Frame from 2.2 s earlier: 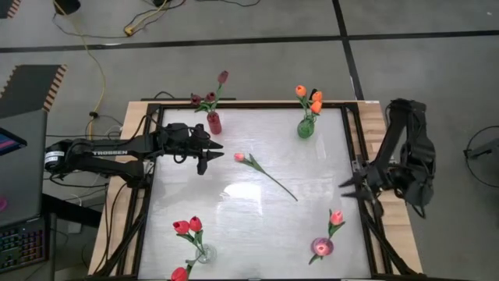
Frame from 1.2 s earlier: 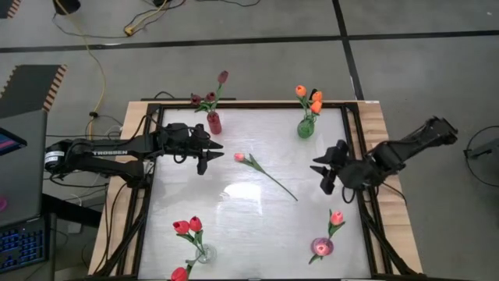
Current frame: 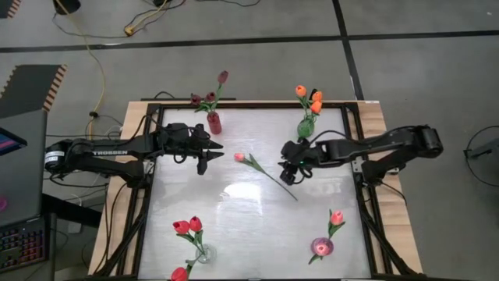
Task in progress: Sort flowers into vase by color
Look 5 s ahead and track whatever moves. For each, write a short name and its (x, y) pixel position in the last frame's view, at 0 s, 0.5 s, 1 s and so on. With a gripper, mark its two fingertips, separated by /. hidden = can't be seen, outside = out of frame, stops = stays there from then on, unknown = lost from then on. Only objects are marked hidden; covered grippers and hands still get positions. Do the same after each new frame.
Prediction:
pink tulip with green stem: (262, 171) (262, 171) (262, 171) (262, 171) (267, 164) (272, 158) (290, 162) (317, 172) (339, 185) (340, 203) (341, 222)
robot's right gripper: (279, 163)/(282, 157) (268, 164)/(271, 159) (258, 169)/(261, 163) (259, 172)/(261, 167) (260, 170)/(260, 170) (263, 163)/(263, 163) (283, 154)/(284, 154) (316, 167)/(316, 166) (338, 184)/(338, 183) (343, 203)/(343, 202) (342, 220)/(342, 219)

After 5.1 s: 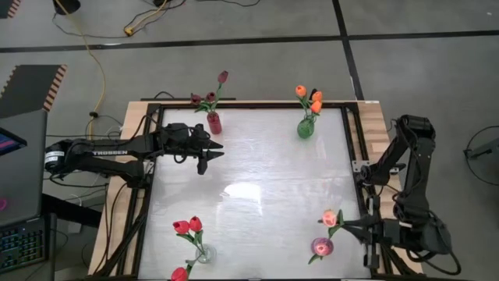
pink tulip with green stem: (341, 226) (332, 221) (327, 233) (328, 251) (332, 267) (331, 273) (328, 273) (326, 273) (322, 272) (318, 271) (316, 269)
robot's right gripper: (341, 222)/(341, 221) (331, 216)/(331, 215) (321, 226)/(321, 224) (331, 248)/(330, 246) (330, 261)/(330, 259) (331, 278)/(331, 276) (330, 275)/(330, 274) (326, 273)/(326, 272) (321, 272)/(321, 271) (316, 270)/(316, 269) (317, 266)/(317, 265)

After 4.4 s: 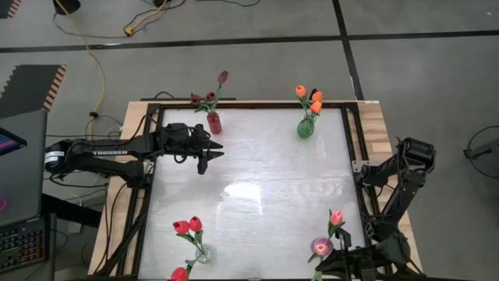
pink tulip with green stem: (318, 272) (316, 269) (318, 268) (321, 268) (323, 263) (325, 257) (321, 254) stops
robot's left gripper: (223, 148)/(224, 153) (223, 148)/(224, 153) (223, 148)/(224, 153) (223, 148)/(224, 153) (223, 148)/(224, 153) (223, 148)/(224, 153) (223, 148)/(224, 153) (226, 144)/(226, 150) (228, 138)/(228, 143) (227, 131)/(228, 132) (210, 134)/(210, 134)
robot's right gripper: (317, 271)/(317, 270) (317, 270)/(317, 268) (325, 265)/(325, 264) (324, 264)/(323, 262) (322, 256)/(322, 253) (327, 257)/(327, 248) (339, 255)/(340, 244) (348, 237)/(348, 226) (339, 182)/(339, 182) (321, 166)/(321, 166) (322, 166)/(322, 166)

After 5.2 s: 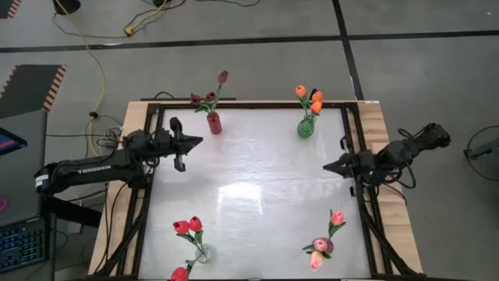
robot's left gripper: (204, 138)/(204, 138) (196, 142)/(196, 142) (195, 148)/(195, 148) (196, 150)/(196, 150) (193, 150)/(193, 150) (191, 143)/(191, 143) (189, 140)/(189, 140) (193, 150)/(193, 150) stops
robot's right gripper: (323, 168)/(322, 167) (327, 163)/(327, 163) (318, 166)/(318, 166) (315, 163)/(315, 163) stops

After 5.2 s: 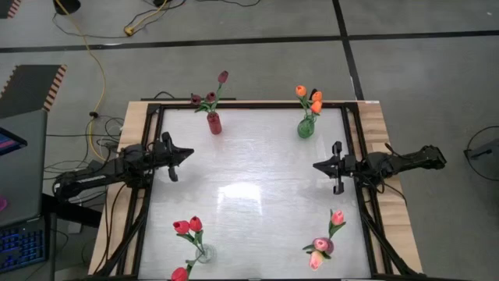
robot's left gripper: (194, 152)/(194, 152) (194, 151)/(194, 151) (194, 151)/(194, 151) (194, 151)/(194, 151) (194, 151)/(194, 151) (194, 151)/(194, 151) (195, 164)/(195, 164) (195, 168)/(195, 168) (195, 160)/(195, 160) stops

